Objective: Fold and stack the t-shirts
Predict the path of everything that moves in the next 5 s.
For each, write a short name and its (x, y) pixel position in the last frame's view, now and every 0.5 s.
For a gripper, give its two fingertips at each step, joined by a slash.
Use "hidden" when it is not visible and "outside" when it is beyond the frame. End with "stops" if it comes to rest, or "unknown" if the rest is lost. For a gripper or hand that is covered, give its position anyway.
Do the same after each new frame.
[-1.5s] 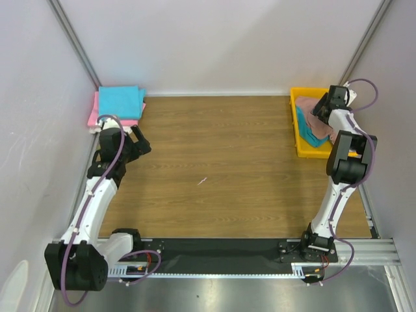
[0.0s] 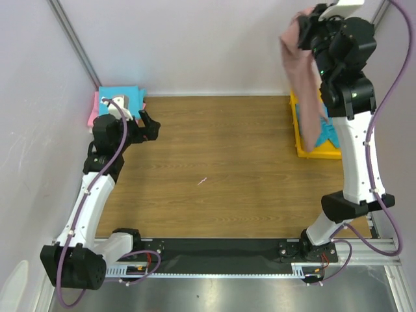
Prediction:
dusty pink printed t-shirt: (303, 77) (239, 117) (211, 161) (212, 166) (212, 166) (213, 166) (214, 166) (198, 174) stops
robot's left gripper: (138, 125)/(159, 124) (136, 130)/(158, 131) (138, 156)/(158, 152) (151, 166)/(170, 162) (199, 163)/(220, 170) (214, 177)/(219, 180) (195, 164)/(195, 164) (149, 200)/(151, 199) (138, 195)/(157, 181) (136, 197)/(156, 183) (136, 198)/(155, 183)
robot's right gripper: (304, 16)/(304, 16) (223, 111)/(223, 111) (196, 180)/(204, 172) (229, 143)/(247, 142) (238, 147)/(256, 153) (255, 147)/(273, 154) (242, 151)/(260, 155) (231, 156)/(249, 160) (206, 156)/(224, 155) (193, 183)/(205, 177) (204, 175)/(204, 175)

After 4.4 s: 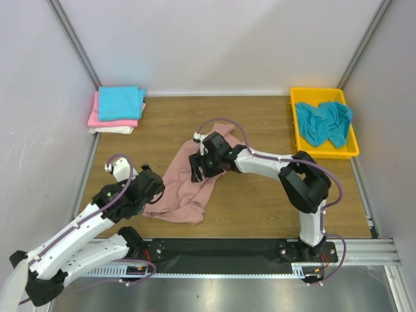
dusty pink printed t-shirt: (194, 177) (194, 177) (214, 176) (220, 179) (220, 179) (220, 179) (219, 180) (215, 181) (207, 184) (212, 183) (213, 183)
robot's left gripper: (137, 196)/(157, 182) (134, 199)/(153, 184) (155, 185)/(177, 177) (176, 178)/(198, 177) (190, 186)/(210, 191) (195, 187)/(212, 191) (205, 191)/(209, 192) (206, 201)/(206, 201) (223, 209)/(223, 209) (240, 193)/(243, 195) (207, 159)/(225, 163)
robot's right gripper: (192, 181)/(206, 175) (201, 177)/(201, 177) (235, 178)/(235, 178) (247, 164)/(267, 167) (233, 145)/(250, 149) (241, 167)/(258, 172) (242, 161)/(254, 165) (223, 149)/(233, 151) (191, 149)/(201, 150) (189, 137)/(204, 137) (242, 103)/(261, 108)

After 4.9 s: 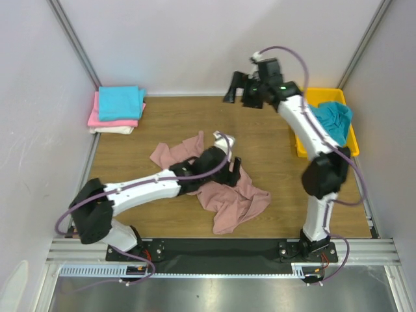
dusty pink printed t-shirt: (213, 183) (213, 183) (213, 183) (213, 182) (214, 174) (215, 170) (215, 167) stops
robot's left gripper: (223, 169)/(240, 176) (173, 152)/(190, 149) (181, 156)/(196, 152) (181, 149)/(194, 143) (183, 146)/(194, 140) (185, 142)/(191, 138) (183, 139)/(183, 139) (162, 148)/(162, 148) (149, 152)/(149, 152) (150, 148)/(150, 148) (150, 148)/(150, 148)
robot's right gripper: (224, 101)/(242, 105) (249, 159)/(264, 163) (241, 185)/(254, 187) (244, 195)/(254, 196) (246, 175)/(255, 176) (250, 168)/(259, 169) (255, 165)/(262, 166) (256, 149)/(263, 150) (255, 136)/(262, 137) (254, 143)/(267, 148) (226, 136)/(242, 135)

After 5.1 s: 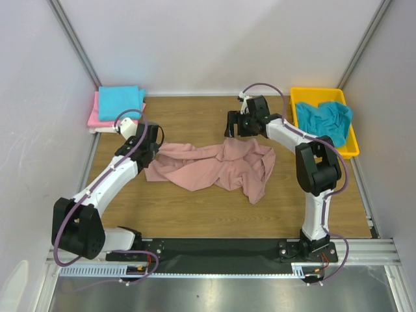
dusty pink printed t-shirt: (214, 166) (214, 166) (214, 166) (214, 165) (214, 158) (212, 151) (202, 145) (198, 154) (198, 174) (208, 180) (209, 165)
robot's left gripper: (150, 147)/(150, 147) (149, 148)/(149, 148) (148, 150)/(148, 150) (147, 150)/(147, 150) (145, 149)/(145, 149) (130, 130)/(130, 130) (100, 121)/(100, 121) (68, 131)/(68, 131) (22, 145)/(22, 145) (97, 127)/(97, 127) (128, 116)/(128, 116)
robot's right gripper: (225, 135)/(240, 134) (224, 138)/(234, 138) (225, 135)/(236, 136) (230, 138)/(234, 138) (238, 131)/(238, 131) (268, 85)/(268, 85) (285, 64)/(285, 64) (327, 73)/(327, 73) (388, 85)/(388, 85) (311, 75)/(311, 75) (277, 80)/(277, 80)

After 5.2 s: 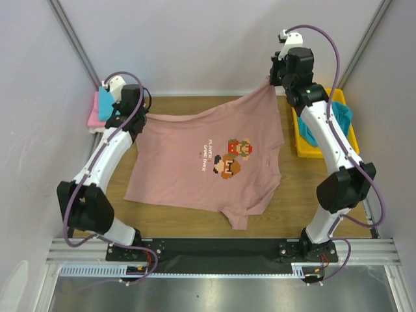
dusty pink printed t-shirt: (210, 158) (209, 156) (207, 154) (207, 152) (206, 154) (206, 156) (206, 160) (205, 164) (205, 168) stops
robot's left gripper: (133, 110)/(133, 110) (138, 104)/(138, 104) (139, 101)/(139, 101) (139, 102)/(139, 102) (140, 103)/(140, 103) (138, 108)/(138, 108) (138, 117)/(138, 117) (137, 125)/(137, 125) (137, 137)/(137, 137) (137, 142)/(137, 142) (136, 145)/(136, 145)
robot's right gripper: (272, 71)/(272, 71) (263, 66)/(263, 66) (266, 69)/(266, 69) (268, 71)/(268, 71) (267, 78)/(267, 78) (268, 87)/(268, 87) (271, 97)/(271, 97) (272, 112)/(272, 112) (270, 131)/(270, 131) (267, 137)/(267, 137) (266, 147)/(266, 147)

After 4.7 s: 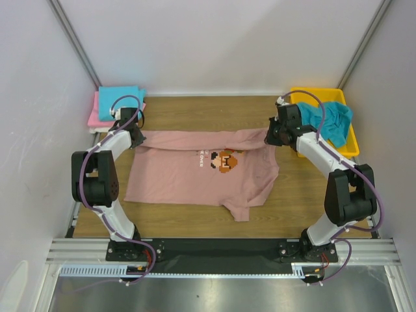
robot's left gripper: (136, 143)/(136, 143) (136, 146)/(136, 146) (127, 149)/(139, 142) (145, 140)/(161, 134) (156, 147)/(173, 142) (155, 147)/(172, 142) (155, 147)/(172, 143) (154, 148)/(171, 143) (153, 151)/(170, 146) (151, 157)/(168, 152) (159, 161)/(176, 157)
robot's right gripper: (266, 141)/(266, 141) (266, 149)/(266, 149) (258, 149)/(271, 150) (246, 135)/(263, 137) (241, 145)/(254, 146) (242, 147)/(250, 147) (243, 148)/(248, 148) (245, 150)/(245, 150) (238, 159)/(238, 159) (230, 170)/(230, 170) (231, 170)/(247, 169)

